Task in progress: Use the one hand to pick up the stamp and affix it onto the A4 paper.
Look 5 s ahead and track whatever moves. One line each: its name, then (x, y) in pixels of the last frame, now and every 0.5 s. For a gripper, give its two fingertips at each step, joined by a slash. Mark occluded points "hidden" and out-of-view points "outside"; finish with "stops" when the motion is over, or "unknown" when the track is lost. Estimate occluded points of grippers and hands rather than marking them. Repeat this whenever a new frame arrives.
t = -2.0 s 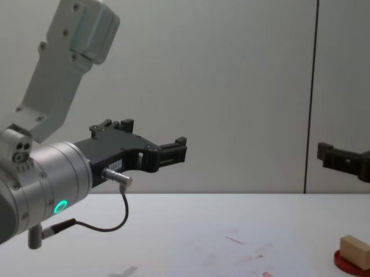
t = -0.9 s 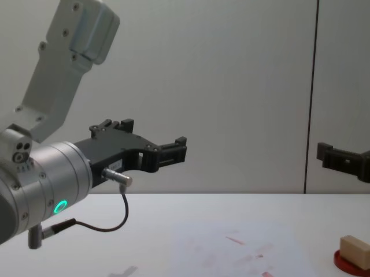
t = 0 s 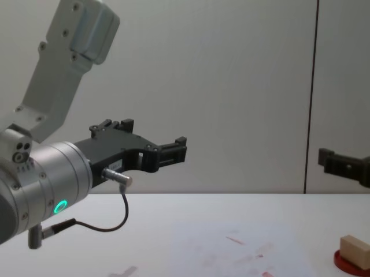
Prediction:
wooden block stamp: (358, 252) (358, 252) (358, 252) (358, 252) (358, 252) (358, 252) (358, 252) (359, 251) (360, 251) (363, 250) (365, 244)
robot's right gripper: (319, 156)/outside (337, 193)/outside (364, 219)/outside (368, 227)/outside (360, 234)/outside (348, 242)/outside (341, 252)/outside (338, 254)/outside (345, 252)/(364, 247) (351, 251)/(360, 248) (353, 245)/(362, 242)

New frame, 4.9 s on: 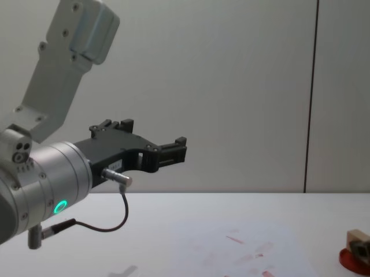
wooden block stamp: (364, 246) (367, 241) (369, 247) (369, 250) (366, 241) (351, 217) (318, 196) (286, 200) (267, 202) (262, 209) (258, 220)
robot's right gripper: (351, 247)/(361, 244) (357, 241)/(367, 238) (360, 249)/(369, 246) (361, 253)/outside (359, 248)/(368, 246) (341, 214)/(351, 211) (307, 193)/(315, 190) (271, 202)/(279, 198) (255, 200)/(263, 196) (253, 212)/(260, 208) (246, 217)/(254, 213)

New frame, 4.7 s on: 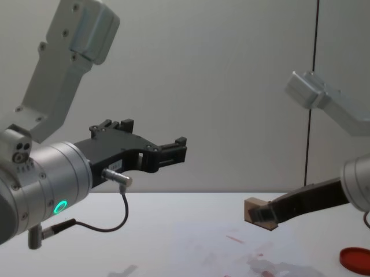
wooden block stamp: (261, 214) (256, 224) (250, 235) (245, 245) (244, 251) (243, 257) (243, 259) (243, 261) (245, 263) (246, 264) (244, 253)
robot's right gripper: (251, 215)/(258, 211) (243, 220)/(250, 216) (236, 231)/(244, 227) (234, 247)/(241, 242) (233, 258)/(240, 253) (233, 261)/(240, 256) (232, 262)/(239, 257) (233, 266)/(241, 261) (236, 273)/(244, 268) outside/(245, 273) (235, 264)/(242, 259)

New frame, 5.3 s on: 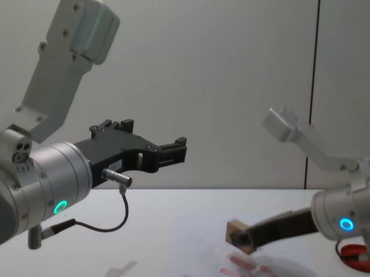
wooden block stamp: (242, 237) (254, 210) (286, 203) (319, 210) (346, 219) (358, 224) (361, 228) (364, 231) (365, 233) (366, 236) (367, 241)
robot's right gripper: (232, 242)/(240, 238) (240, 206)/(248, 203) (273, 201)/(282, 198) (317, 215)/(326, 213) (340, 221)/(350, 219) (353, 225)/(363, 223) (357, 231)/(367, 230) (355, 232)/(365, 231) (355, 232)/(364, 231) (355, 236)/(365, 235) (356, 242)/(366, 240)

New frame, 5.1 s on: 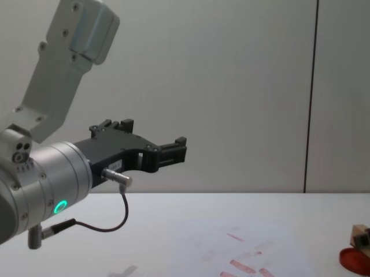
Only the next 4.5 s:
wooden block stamp: (367, 242) (366, 246) (365, 249) stops
robot's right gripper: (356, 242)/(366, 241) (347, 244)/outside (338, 243)/outside (323, 215)/(364, 208) (299, 189)/(337, 178) (274, 177)/(308, 162) (263, 174)/(296, 156) (260, 173)/(292, 154) stops

